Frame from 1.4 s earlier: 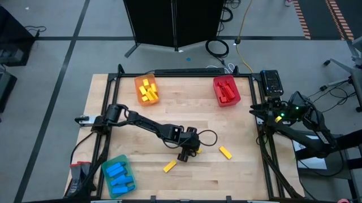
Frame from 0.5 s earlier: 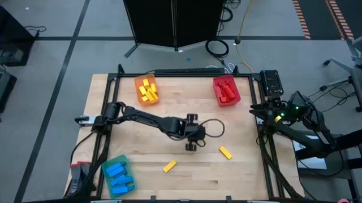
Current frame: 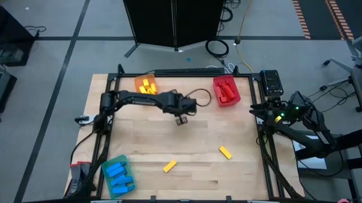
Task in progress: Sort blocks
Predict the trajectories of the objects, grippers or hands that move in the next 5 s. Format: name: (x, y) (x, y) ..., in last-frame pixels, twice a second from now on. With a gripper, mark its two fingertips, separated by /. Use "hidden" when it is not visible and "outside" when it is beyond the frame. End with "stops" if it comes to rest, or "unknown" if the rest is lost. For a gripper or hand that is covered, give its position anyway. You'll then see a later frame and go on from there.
robot's left gripper: (179, 105)/(181, 109) (156, 89)/(159, 92) (144, 83)/(148, 83) (137, 87)/(141, 86) (139, 86)/(142, 85) (140, 86)/(147, 86) (159, 99)/(164, 104) (168, 142)/(172, 148) (172, 160)/(176, 167) (171, 161)/(175, 168) (168, 164)/(173, 170)

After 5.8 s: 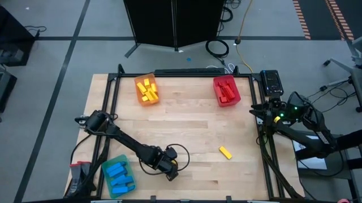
yellow block: (170, 165) (167, 143) hidden hidden hidden hidden (151, 95) (152, 95) hidden (152, 96) hidden
robot's left gripper: (166, 164)/(168, 167) (163, 141)/(166, 144) (147, 92)/(151, 93) (142, 86)/(146, 85) (138, 95)/(141, 94) (139, 93)/(143, 92) (140, 94)/(143, 93) (140, 96)/(145, 95) (145, 91)/(150, 92) (162, 85)/(167, 88) (199, 104)/(201, 109)

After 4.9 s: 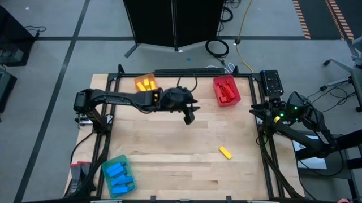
robot's left gripper: (197, 101)/(199, 106) (195, 110)/(198, 115) (190, 115)/(193, 120) (187, 115)/(190, 121) (181, 117)/(184, 122) (181, 117)/(184, 122) (176, 117)/(178, 123) (172, 120)/(175, 125) (163, 113)/(165, 119) (153, 106)/(155, 112) (152, 106)/(155, 112)
robot's right gripper: (249, 111)/(250, 107) (247, 117)/(248, 115) (244, 106)/(249, 104) (235, 112)/(237, 107) (230, 133)/(232, 127) (223, 138)/(226, 131) (225, 144)/(229, 137) (227, 157)/(229, 151) (228, 152)/(230, 144) (223, 157)/(227, 149) (222, 157)/(226, 150)

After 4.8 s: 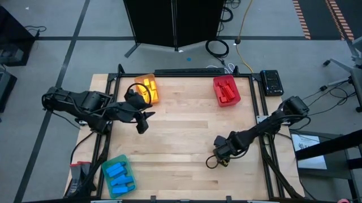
yellow block: hidden hidden hidden (190, 103) (182, 100) (178, 97) (180, 89) (180, 84) (180, 81) (178, 82) (176, 84)
robot's left gripper: (152, 106)/(155, 112) (150, 104)/(153, 110) (152, 102)/(156, 107) (176, 101)/(177, 105) (176, 100)/(177, 105) (177, 100)/(177, 106) (175, 94)/(177, 100) (174, 92)/(177, 97) (173, 87)/(177, 92) stops
robot's right gripper: (223, 156)/(227, 148) (225, 154)/(226, 152) (200, 134)/(202, 132) (190, 103)/(190, 101) (178, 102)/(179, 99) (177, 97)/(177, 95) (179, 87)/(180, 85) (181, 81)/(182, 79) (179, 81)/(180, 79) (177, 81)/(178, 79) (175, 83)/(177, 81)

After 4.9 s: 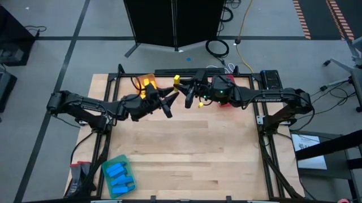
yellow block: (176, 83) (175, 84) (175, 84) (175, 83) (174, 81) (170, 78) (163, 79) (153, 90) (146, 99) stops
robot's left gripper: (176, 88)/(179, 92) (174, 85)/(178, 89) (175, 86)/(178, 89) (175, 85)/(177, 87) (173, 84)/(175, 85) (170, 81)/(172, 82) (159, 83)/(160, 84) (144, 88)/(146, 88) (148, 94)/(150, 95) (151, 97)/(153, 97) (151, 98)/(155, 98)
robot's right gripper: (176, 82)/(177, 80) (174, 84)/(176, 82) (174, 83)/(176, 81) (174, 85)/(175, 83) (174, 85)/(175, 82) (173, 87)/(176, 82) (204, 79)/(207, 73) (237, 77)/(240, 72) (235, 87)/(238, 81) (235, 90)/(237, 84) (244, 89)/(245, 82)

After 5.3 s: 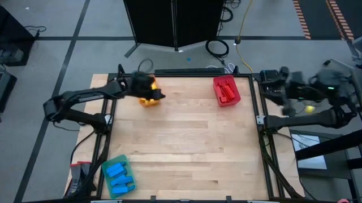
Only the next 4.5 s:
robot's left gripper: (162, 97)/(165, 97) (110, 87)/(106, 94) (106, 101)/(102, 108) (119, 117)/(114, 124) (134, 124)/(129, 129) (136, 132)/(132, 137) (142, 123)/(141, 129) stops
robot's right gripper: (256, 92)/(256, 84) (310, 108)/(305, 99) (270, 119)/(265, 111) (248, 127)/(243, 119) (240, 130)/(235, 124) (233, 133)/(229, 127) (234, 136)/(230, 130) stops

